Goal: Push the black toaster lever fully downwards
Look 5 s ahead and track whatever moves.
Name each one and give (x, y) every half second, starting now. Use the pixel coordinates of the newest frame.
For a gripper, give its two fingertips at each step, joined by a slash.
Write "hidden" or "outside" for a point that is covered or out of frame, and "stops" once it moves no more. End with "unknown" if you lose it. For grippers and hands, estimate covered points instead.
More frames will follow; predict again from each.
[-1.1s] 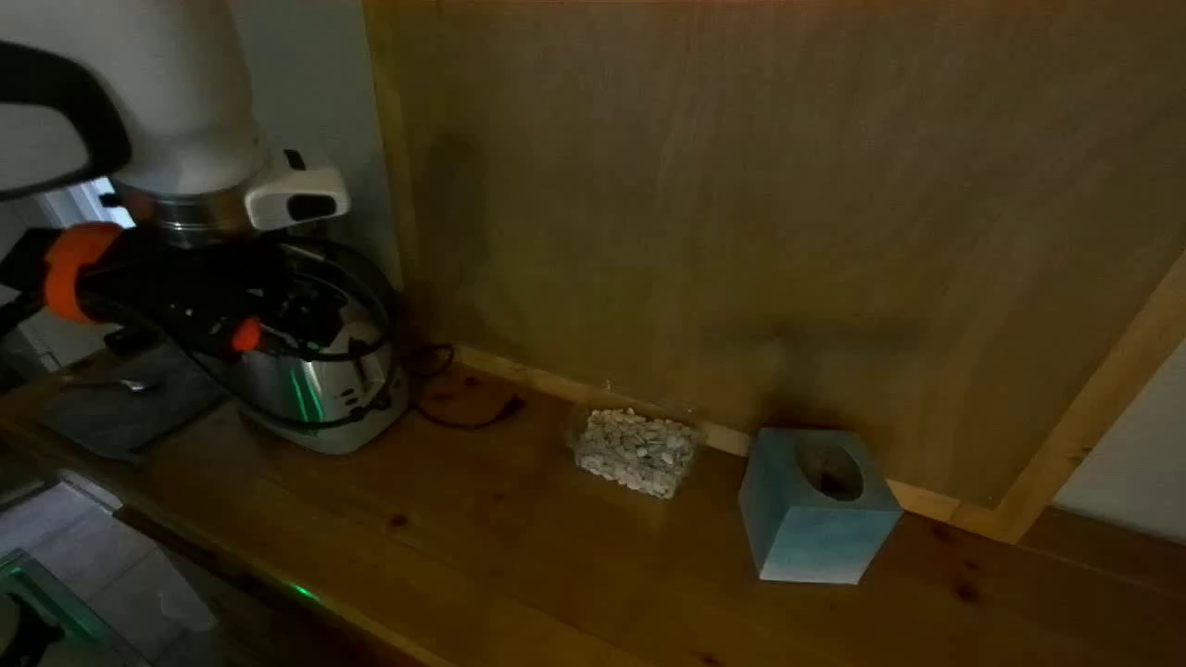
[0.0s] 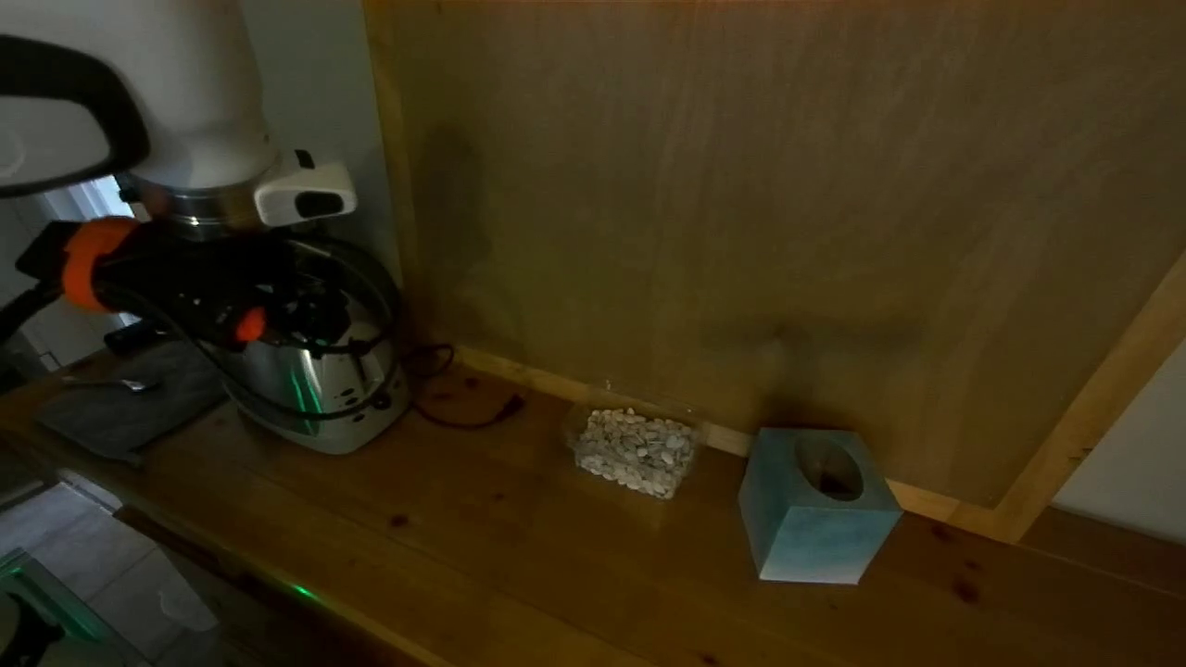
gripper: (320, 354)/(240, 323) (355, 347)/(297, 325) (362, 339)/(343, 330) (363, 342)/(363, 341) (365, 347)/(365, 346) (368, 354)/(367, 353) (369, 359)/(368, 359) (370, 366)/(369, 366) (371, 372)/(371, 372) (373, 378)/(372, 378) (374, 383)/(374, 382)

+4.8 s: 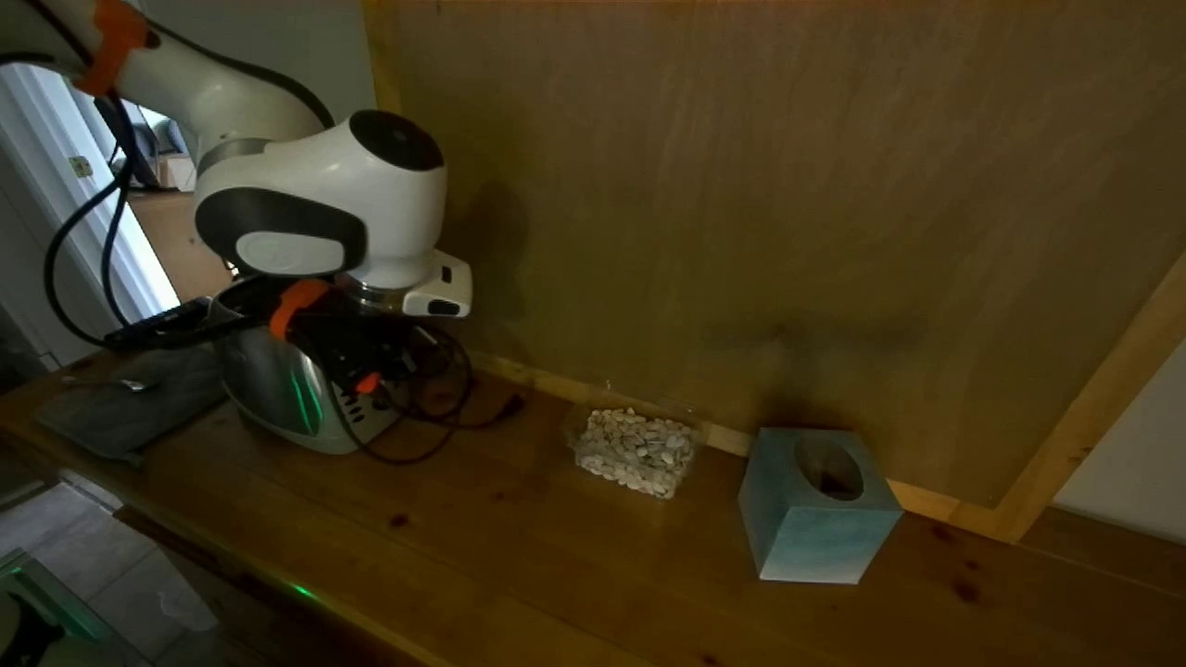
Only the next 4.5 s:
gripper: (374, 381)/(374, 381) (375, 384)/(375, 384) (377, 389)/(377, 388) (376, 430)/(376, 430) (386, 431)/(373, 419) (411, 390)/(366, 363) (417, 334)/(357, 307) (394, 291)/(336, 266) (359, 274)/(304, 251) (353, 273)/(298, 249)

